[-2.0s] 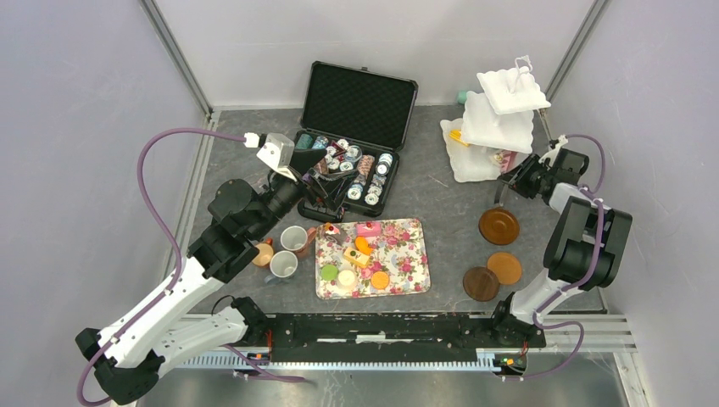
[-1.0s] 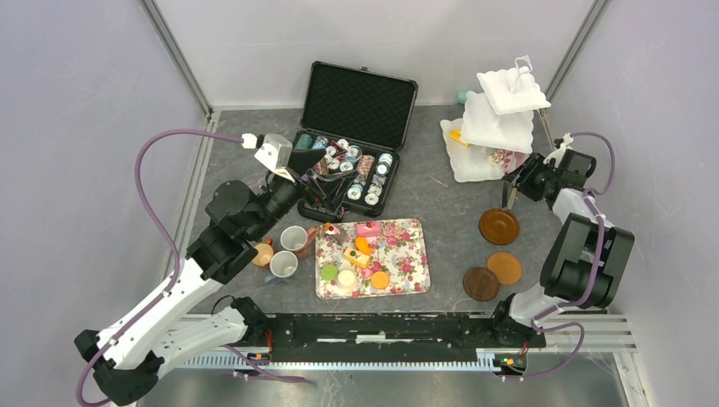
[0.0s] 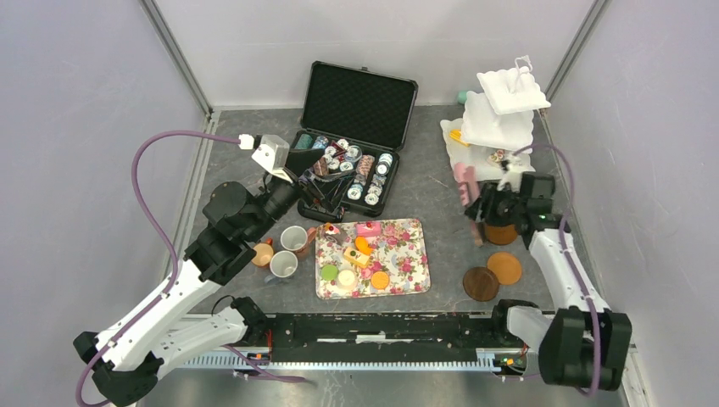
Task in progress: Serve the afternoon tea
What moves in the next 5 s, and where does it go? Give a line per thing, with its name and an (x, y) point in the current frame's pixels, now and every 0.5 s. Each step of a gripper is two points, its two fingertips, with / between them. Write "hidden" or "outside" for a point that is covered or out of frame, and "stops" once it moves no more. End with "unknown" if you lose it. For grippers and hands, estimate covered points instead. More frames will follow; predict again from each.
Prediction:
pink-tipped tongs: (469, 203) (436, 227) (412, 240) (404, 239) (398, 240) (395, 241) (399, 234) (434, 203) (467, 188) (475, 182) (474, 180)
pink cake slice: (368, 229) (368, 229) (368, 229) (366, 229) (363, 229) (363, 230) (371, 222) (416, 178) (459, 162) (470, 158) (468, 156)
robot's right gripper: (466, 212)/(477, 213) (427, 255)/(438, 247) (419, 254)/(429, 241) (417, 252)/(426, 238) (408, 249)/(416, 234) (405, 249)/(410, 239) (409, 245)/(414, 236) (453, 218)/(463, 213) (469, 203)/(479, 201) (474, 196)/(483, 195) (472, 192)/(483, 191)

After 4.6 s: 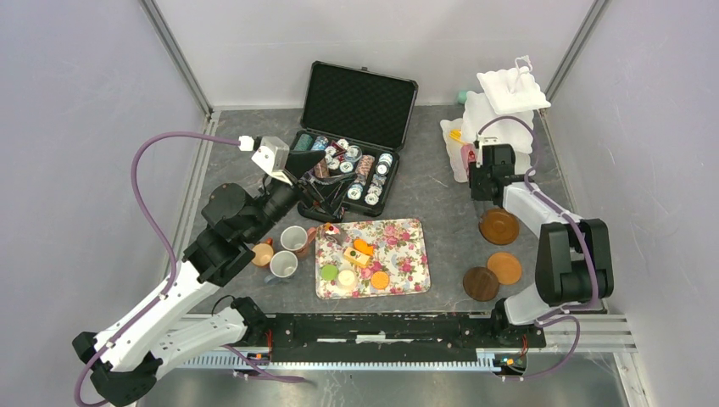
pink-tipped tongs: (474, 180) (474, 180) (475, 184) (459, 204) (409, 245) (390, 268) (389, 270) (389, 263) (414, 217) (451, 158) (470, 138)
yellow cake slice: (357, 257) (357, 257) (357, 257) (357, 257) (357, 257) (357, 257) (357, 257) (358, 247) (388, 192) (435, 126) (464, 107)
robot's right gripper: (473, 193)/(482, 193) (471, 192)/(484, 191) (474, 188)/(489, 187) (459, 215)/(473, 210) (408, 263)/(417, 250) (397, 278)/(406, 263) (399, 280)/(406, 267) (399, 276)/(404, 267) (419, 244)/(426, 237) (453, 156)/(464, 153) (473, 148)/(484, 148)

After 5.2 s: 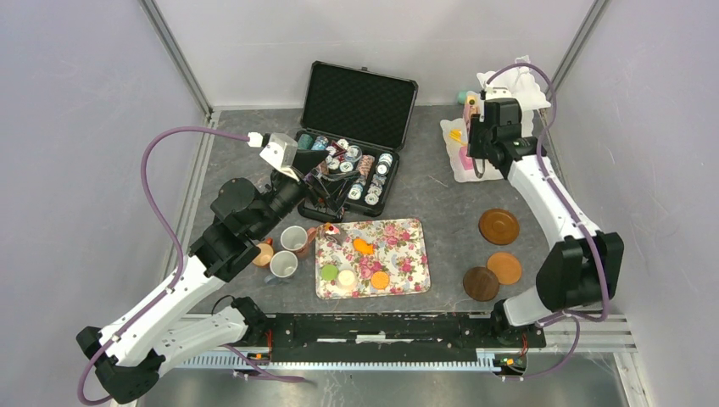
pink-tipped tongs: (475, 137) (478, 137) (480, 136) (484, 139) (473, 169) (420, 200) (397, 219) (376, 238) (369, 243) (369, 241) (391, 228)
chocolate cake slice with cherry: (334, 233) (334, 233) (334, 233) (334, 233) (334, 233) (334, 233) (334, 233) (334, 233) (333, 232) (334, 229) (359, 211)
robot's right gripper: (472, 146)/(482, 147) (475, 146)/(485, 146) (476, 144)/(491, 146) (480, 146)/(496, 147) (466, 176)/(482, 174) (421, 212)/(433, 201) (377, 257)/(387, 241) (373, 257)/(383, 241) (370, 253)/(378, 239) (371, 252)/(377, 241) (385, 244)/(391, 235)

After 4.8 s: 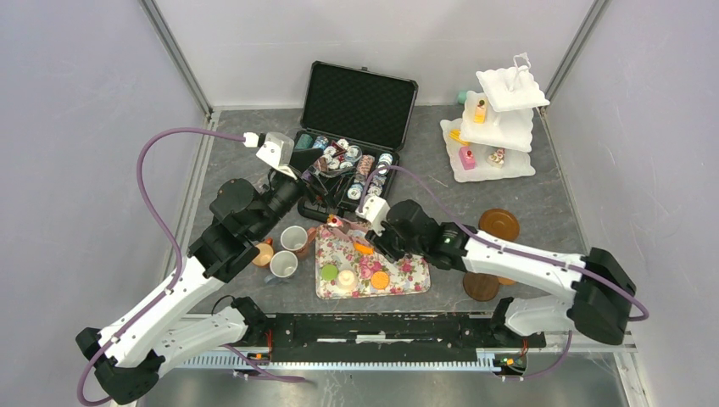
pink-tipped tongs: (373, 238) (426, 207) (478, 176) (510, 158) (514, 151) (519, 144) (521, 142) (521, 145) (518, 158) (481, 196) (397, 253)
chocolate cake slice with cherry: (337, 224) (403, 185) (468, 147) (507, 128) (511, 123) (516, 118) stops
robot's right gripper: (376, 247)/(382, 237) (417, 228)/(427, 220) (487, 177)/(501, 175) (517, 168)/(530, 170) (523, 158)/(534, 161) (519, 148)/(529, 150) (515, 146)/(528, 149) (515, 146)/(532, 149) (519, 165)/(538, 169) (476, 192)/(491, 188) (397, 264)/(405, 251)

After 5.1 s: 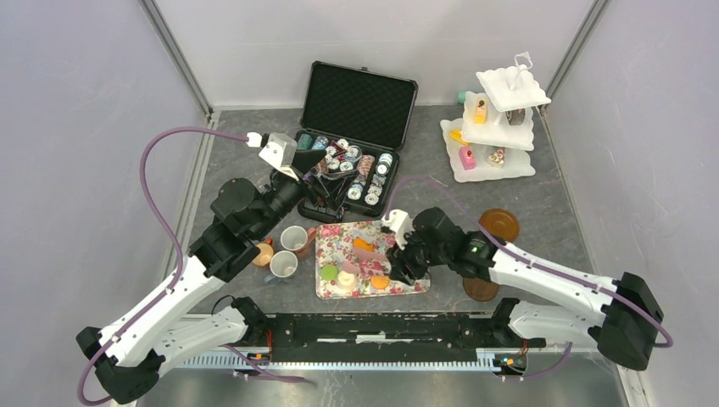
pink-tipped tongs: (385, 268) (375, 277) (371, 283) (376, 283) (380, 276) (428, 207) (468, 173) (492, 160) (497, 156) (489, 163) (459, 190)
round cream pastry: (347, 278) (347, 278) (347, 278) (346, 277) (349, 266) (406, 182) (454, 145) (482, 135) (488, 134) (493, 134) (494, 135)
robot's right gripper: (390, 276)/(397, 262) (379, 287)/(385, 271) (380, 294)/(387, 277) (384, 297)/(391, 281) (386, 289)/(392, 278) (423, 223)/(433, 216) (472, 168)/(484, 166) (495, 165)/(507, 165) (502, 162)/(516, 163) (498, 161)/(517, 162) (507, 160)/(527, 160)

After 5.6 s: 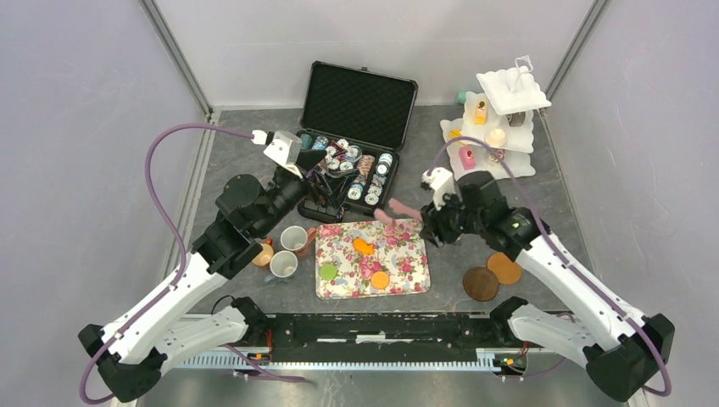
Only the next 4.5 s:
pink-tipped tongs: (420, 224) (409, 233) (398, 242) (391, 248) (391, 246) (400, 223) (452, 135) (493, 93) stops
orange fish-shaped pastry: (363, 246) (363, 245) (363, 245) (363, 243) (362, 240) (370, 214) (432, 105) (484, 63) (493, 74) (491, 77)
robot's right gripper: (420, 234)/(430, 222) (393, 254)/(402, 240) (391, 256)/(399, 242) (392, 258)/(398, 249) (392, 256)/(397, 247) (399, 238)/(405, 230) (451, 143)/(462, 137) (494, 96)/(507, 95) (500, 102)/(513, 101) (496, 101)/(514, 100)

